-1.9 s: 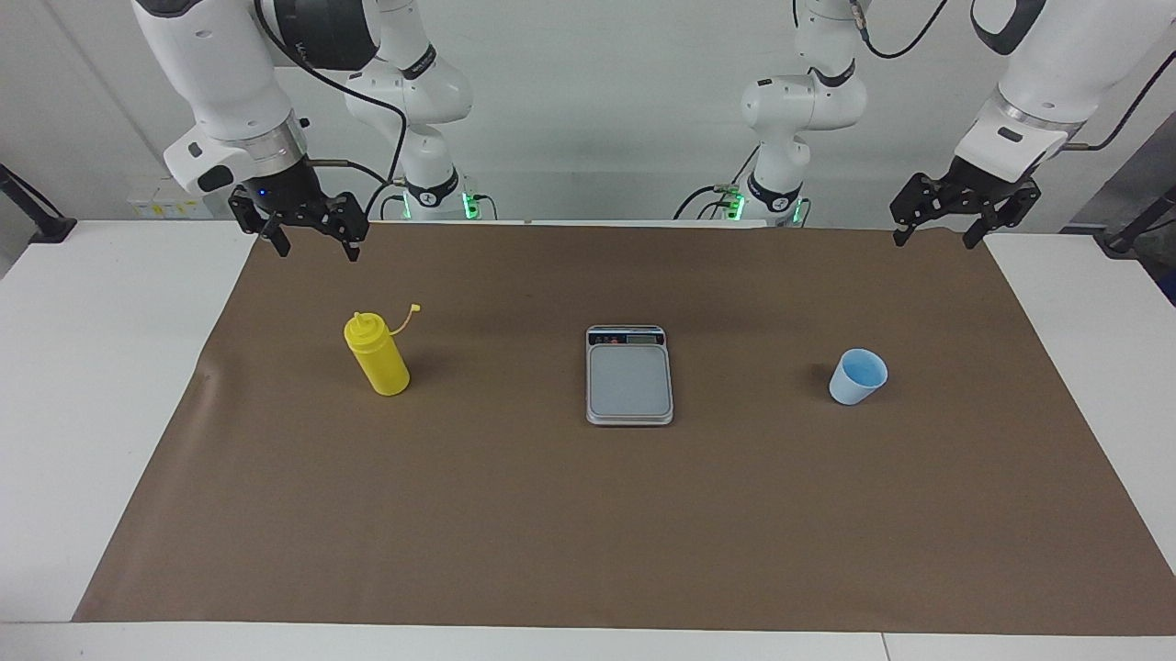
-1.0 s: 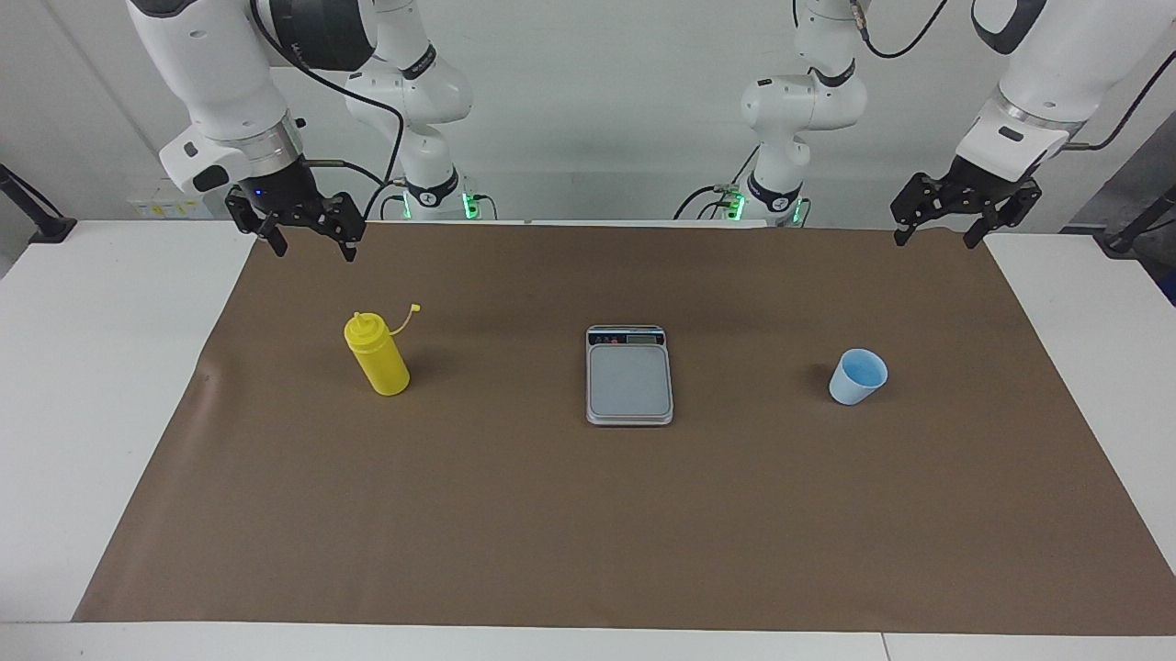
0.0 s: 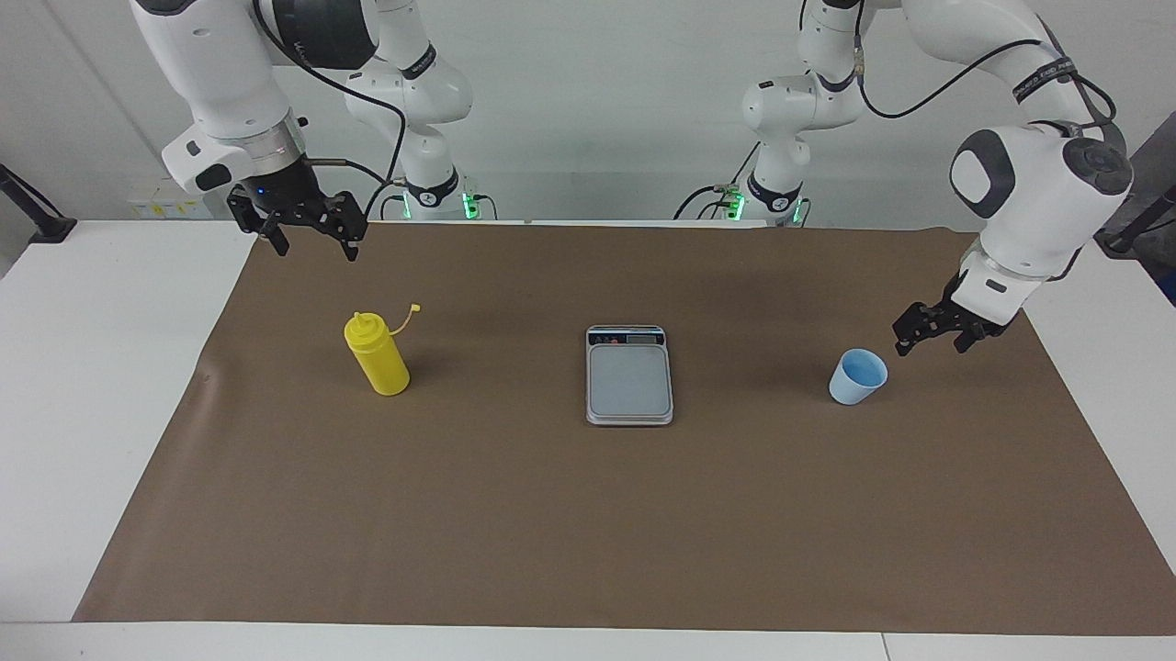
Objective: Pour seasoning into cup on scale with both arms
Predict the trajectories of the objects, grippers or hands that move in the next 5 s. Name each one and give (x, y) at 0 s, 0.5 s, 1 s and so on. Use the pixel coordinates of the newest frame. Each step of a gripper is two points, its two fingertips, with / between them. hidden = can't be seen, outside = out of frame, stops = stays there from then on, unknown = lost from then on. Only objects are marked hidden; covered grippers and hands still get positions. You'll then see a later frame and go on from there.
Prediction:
light blue cup: (856, 376) (856, 376) (856, 376) (856, 376) (862, 375) (878, 353) (849, 330) (758, 327) (688, 340) (646, 353) (628, 360)
robot's left gripper: (905, 352)/(960, 348) (879, 367)/(929, 363) (866, 376)/(914, 372) (861, 378)/(903, 373) (879, 378)/(882, 377) (910, 358)/(912, 358) (887, 326)/(889, 326) (775, 324)/(777, 324) (707, 339)/(709, 339) (663, 353)/(665, 352) (643, 359)/(645, 359)
robot's right gripper: (285, 251)/(350, 256) (285, 251)/(350, 256) (284, 251)/(349, 256) (284, 251)/(349, 256) (284, 251)/(348, 256) (283, 251)/(348, 256) (279, 251)/(343, 257) (255, 257)/(322, 257) (239, 290)/(303, 269) (258, 321)/(311, 287) (292, 343)/(337, 304)

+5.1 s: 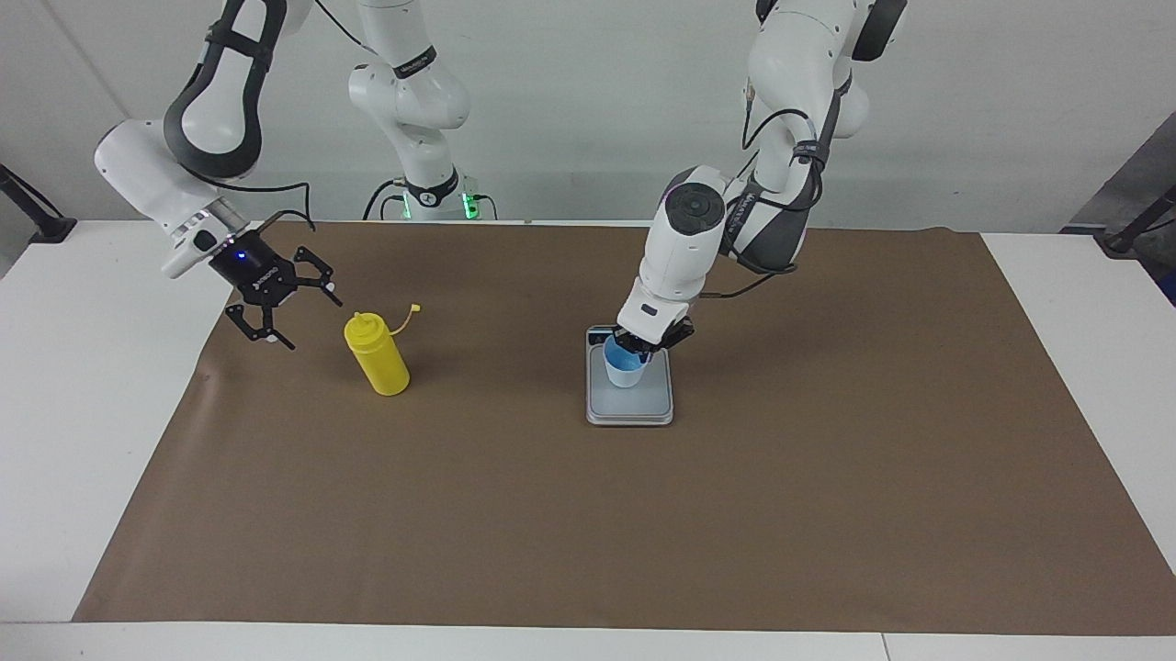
yellow squeeze bottle: (377, 354) (377, 354) (380, 354) (389, 358) (395, 360) (397, 363) (415, 366) (460, 371) (510, 376) (533, 382) (540, 387)
robot's left gripper: (643, 359)/(645, 359) (645, 361)/(647, 361) (647, 365)/(649, 365) (633, 368)/(663, 363) (670, 360)/(722, 350) (765, 324)/(823, 320) (845, 288)/(907, 290) (857, 273)/(920, 276) (879, 258)/(945, 261) (881, 257)/(947, 257) (879, 250)/(944, 249)
robot's right gripper: (295, 347)/(339, 308) (317, 371)/(356, 331) (350, 387)/(383, 348) (373, 393)/(404, 352) (392, 394)/(421, 353) (405, 392)/(426, 362) (416, 395)/(436, 368) (472, 403)/(488, 382) (515, 408)/(531, 390) (536, 414)/(546, 398) (545, 419)/(549, 405)

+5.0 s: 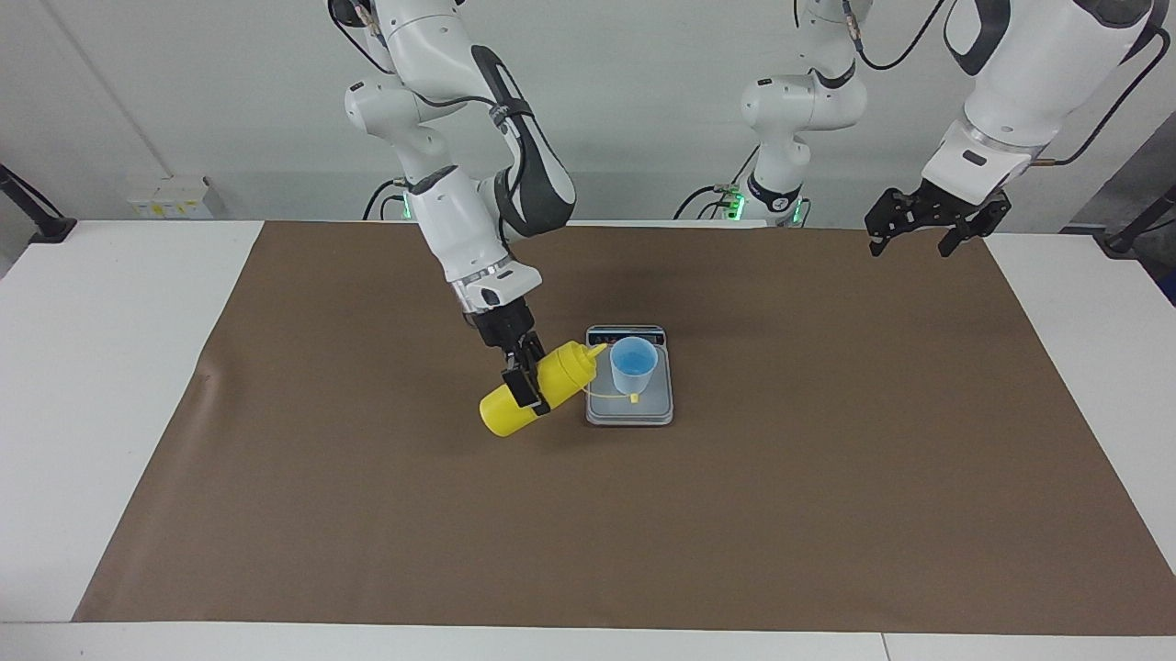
yellow squeeze bottle: (540, 387) (546, 389) (545, 386) (541, 387) (555, 380) (559, 378) (562, 376) (562, 376) (561, 377) (556, 378) (528, 382)
robot's right gripper: (545, 418)/(549, 405) (555, 418)/(551, 406) (551, 416)/(543, 402) (542, 417)/(535, 403) (555, 410)/(547, 397) (560, 408)/(548, 397) (566, 406)/(553, 395) (567, 406)/(554, 394) (570, 406)/(556, 395) (559, 408)/(550, 397) (522, 412)/(524, 399)

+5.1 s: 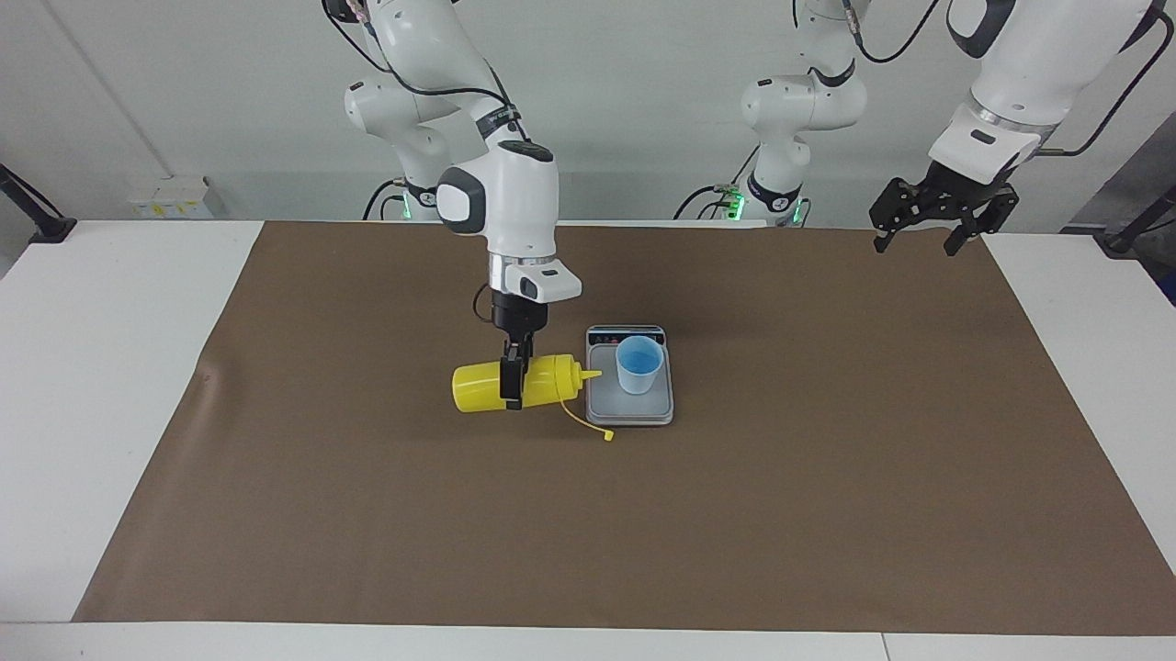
yellow squeeze bottle: (518, 384) (493, 385) (458, 384) (399, 371) (360, 355) (356, 352) (357, 351) (366, 356) (373, 363) (372, 362) (370, 350)
robot's right gripper: (513, 414)/(518, 400) (481, 417)/(500, 400) (444, 420)/(467, 401) (396, 407)/(419, 387) (361, 388)/(384, 367) (368, 385)/(389, 364) (369, 380)/(388, 360) (380, 383)/(400, 364) (380, 391)/(402, 369) (367, 394)/(405, 356) (365, 377)/(396, 339)

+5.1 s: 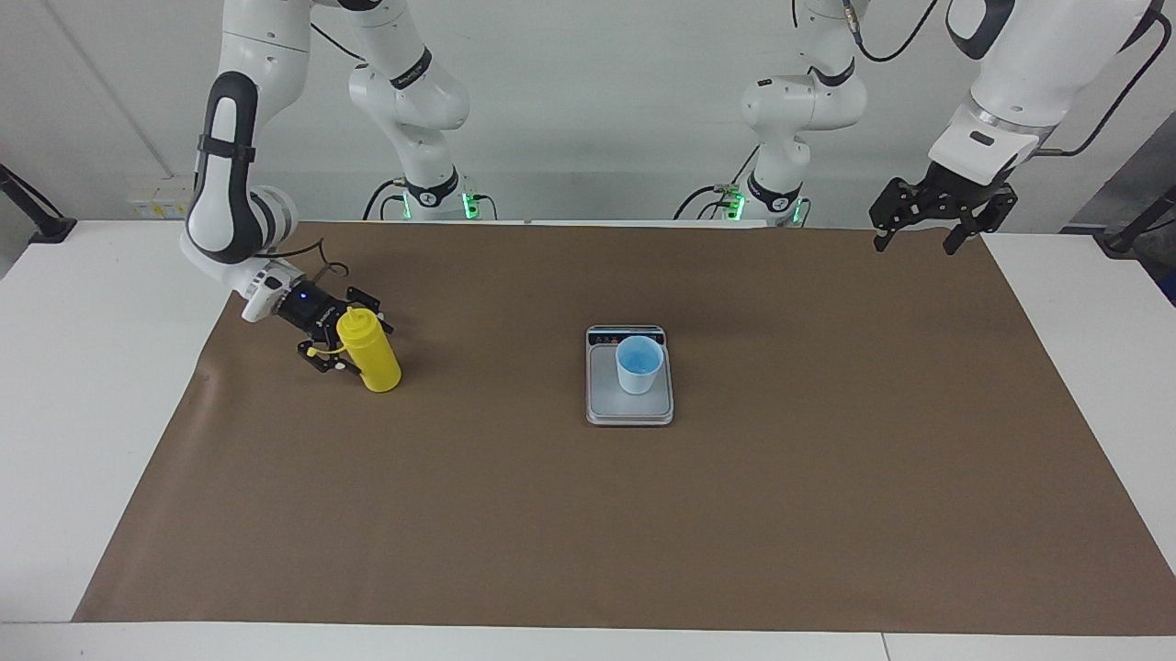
robot's right gripper: (362, 373)/(391, 334) (315, 354)/(342, 313) (295, 340)/(330, 298) (308, 316)/(353, 280) (323, 306)/(377, 282) (299, 289)/(363, 281) (263, 288)/(333, 283) (244, 268)/(316, 266) (244, 258)/(317, 256) (264, 248)/(333, 246) (271, 244)/(339, 241)

